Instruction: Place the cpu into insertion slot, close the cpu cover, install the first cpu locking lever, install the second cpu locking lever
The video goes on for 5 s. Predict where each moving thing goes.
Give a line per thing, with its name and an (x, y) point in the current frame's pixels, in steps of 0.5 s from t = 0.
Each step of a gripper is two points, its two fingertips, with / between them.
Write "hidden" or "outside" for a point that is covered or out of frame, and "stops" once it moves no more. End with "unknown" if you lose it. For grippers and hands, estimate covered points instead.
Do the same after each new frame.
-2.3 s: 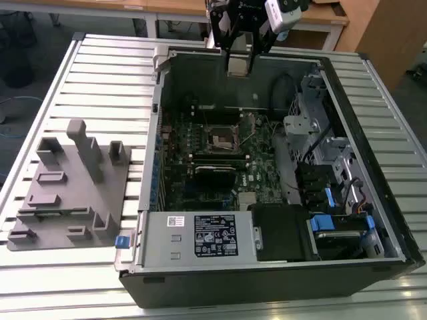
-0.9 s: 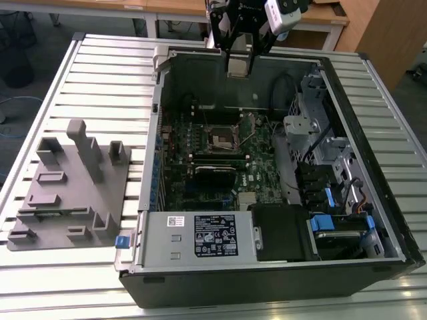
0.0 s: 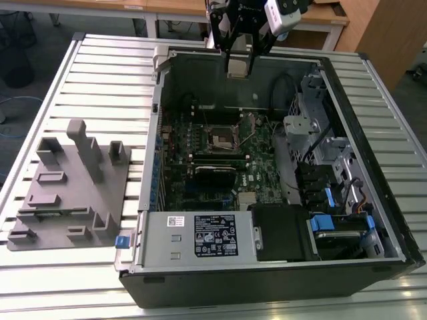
square silver cpu: (238, 69) (238, 70) (237, 70) (237, 71) (237, 71) (237, 71) (237, 72) (237, 73) (237, 74) (236, 77) (236, 80)
black robot gripper: (226, 72)/(249, 74) (226, 73)/(249, 75) (226, 73)/(249, 75) (226, 74)/(248, 76) (225, 74)/(248, 76) (225, 75)/(248, 77) (225, 75)/(248, 77) (225, 76)/(248, 78) (225, 77)/(248, 79) (225, 80)/(248, 82) (225, 83)/(247, 85)

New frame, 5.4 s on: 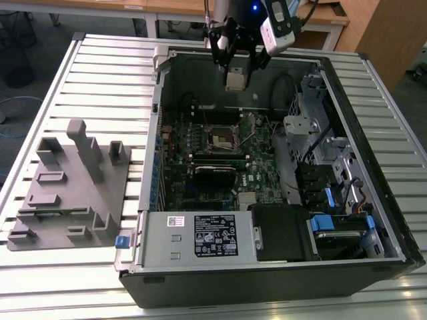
square silver cpu: (236, 82) (235, 83) (235, 85) (235, 86) (235, 87) (235, 88) (234, 89) stops
black robot gripper: (224, 85)/(247, 87) (224, 87)/(247, 89) (224, 88)/(246, 90) (224, 89)/(246, 91) (223, 91)/(246, 93) (223, 91)/(246, 93) (223, 92)/(246, 94) stops

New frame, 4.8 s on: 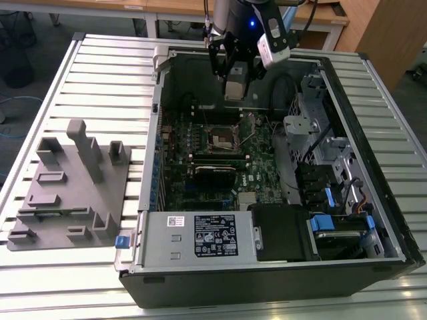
square silver cpu: (234, 91) (234, 94) (234, 96) (234, 97) (234, 97) stops
black robot gripper: (223, 94)/(246, 96) (223, 97)/(245, 99) (223, 99)/(245, 101) (223, 99)/(245, 101) (223, 100)/(244, 102) stops

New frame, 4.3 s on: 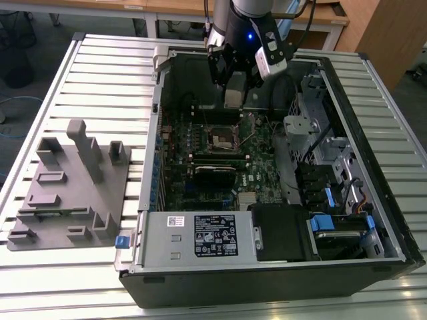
square silver cpu: (233, 99) (233, 100) (233, 100) (233, 101) (233, 102) (233, 102) (233, 104) (232, 106) (231, 108) (230, 111) (228, 113)
black robot gripper: (222, 102)/(244, 104) (222, 103)/(244, 105) (222, 103)/(244, 105) (222, 104)/(244, 106) (222, 105)/(244, 107) (222, 105)/(244, 107) (222, 107)/(243, 109) (222, 109)/(243, 111) (220, 111)/(241, 113) (219, 113)/(240, 115) (218, 115)/(238, 117)

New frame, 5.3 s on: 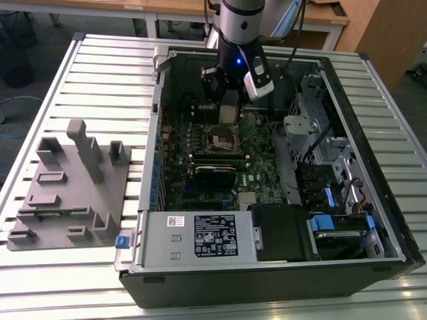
square silver cpu: (228, 115) (227, 118) (227, 121) (226, 125) stops
black robot gripper: (218, 117)/(238, 119) (217, 120)/(237, 122) (217, 123)/(237, 125) (216, 127)/(236, 129) (216, 127)/(236, 130) (216, 127)/(236, 130) (217, 126)/(236, 131) (217, 126)/(236, 132) (217, 126)/(236, 133) stops

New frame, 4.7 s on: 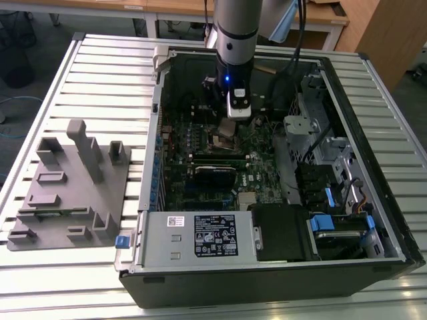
black robot gripper: (218, 125)/(236, 134) (218, 125)/(235, 136) (219, 125)/(234, 137) (220, 125)/(234, 138) (220, 125)/(234, 138) (220, 125)/(233, 138) (221, 125)/(233, 140) stops

